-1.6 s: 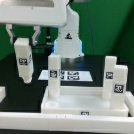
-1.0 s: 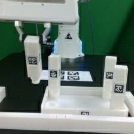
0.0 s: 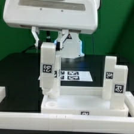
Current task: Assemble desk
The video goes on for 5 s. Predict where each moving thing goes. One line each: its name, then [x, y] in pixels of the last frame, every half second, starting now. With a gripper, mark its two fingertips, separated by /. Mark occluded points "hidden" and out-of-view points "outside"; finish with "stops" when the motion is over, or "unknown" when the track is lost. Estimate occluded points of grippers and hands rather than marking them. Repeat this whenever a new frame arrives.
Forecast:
white desk leg: [48, 67] [51, 68] [54, 70] [55, 73] [54, 78] [51, 77] [49, 73] [57, 78] [56, 78] [55, 78] [54, 83]
gripper: [42, 49]/[55, 50] [44, 52]/[57, 53] [47, 50]/[61, 51] [49, 53]/[62, 54] [48, 59]/[61, 60] [46, 58]/[59, 59] [44, 53]/[57, 55] [51, 59]/[64, 60] [51, 57]/[64, 58] [50, 60]/[63, 61] [50, 65]/[62, 66]

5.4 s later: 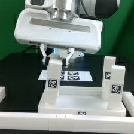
white desk leg: [53, 83] [54, 84] [54, 84] [54, 84] [54, 84] [54, 84] [54, 84] [54, 84] [55, 84] [57, 84] [59, 85]
white desk top with attached legs: [83, 98] [83, 98] [83, 98] [83, 98] [83, 98] [83, 98] [83, 98] [85, 98] [88, 98] [91, 99] [91, 99]
gripper: [49, 64]/[61, 66] [41, 63]/[68, 67] [38, 55]/[67, 58] [40, 58]/[68, 60] [46, 69]/[73, 68] [42, 69]/[70, 68] [44, 68]/[67, 68] [48, 68]/[61, 68] [46, 67]/[59, 68] [50, 67]/[59, 69] [58, 68]/[63, 70]

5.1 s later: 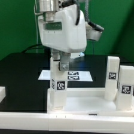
gripper: [59, 68]/[63, 70] [57, 67]/[66, 72] [53, 68]/[72, 72] [48, 69]/[75, 71] [46, 70]/[74, 71] [44, 71]/[72, 70] [51, 70]/[64, 70] [52, 70]/[64, 71] [54, 70]/[65, 72] [55, 70]/[62, 72] [60, 70]/[61, 73]

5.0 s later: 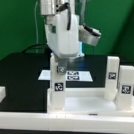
gripper: [60, 70]/[61, 73] [56, 69]/[65, 75] [51, 70]/[72, 74] [47, 71]/[75, 72] [44, 72]/[73, 71] [50, 72]/[67, 71] [52, 71]/[65, 72] [53, 71]/[63, 73] [56, 71]/[61, 74] [56, 71]/[60, 74] [51, 71]/[71, 75]

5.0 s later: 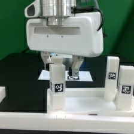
gripper: [51, 71]/[71, 75] [48, 72]/[75, 74] [45, 73]/[73, 73] [44, 73]/[70, 73] [51, 73]/[64, 73] [52, 73]/[65, 74] [55, 73]/[64, 75] [57, 73]/[62, 76] [56, 72]/[64, 76] [50, 72]/[72, 77] [46, 73]/[74, 75]

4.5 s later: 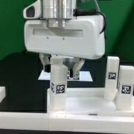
gripper: [50, 72]/[72, 77] [46, 73]/[74, 75] [44, 75]/[72, 74] [50, 74]/[65, 74] [51, 74]/[64, 74] [52, 74]/[63, 75] [55, 74]/[63, 76] [58, 74]/[63, 77] [52, 73]/[71, 78] [48, 74]/[75, 77] [46, 75]/[75, 75]

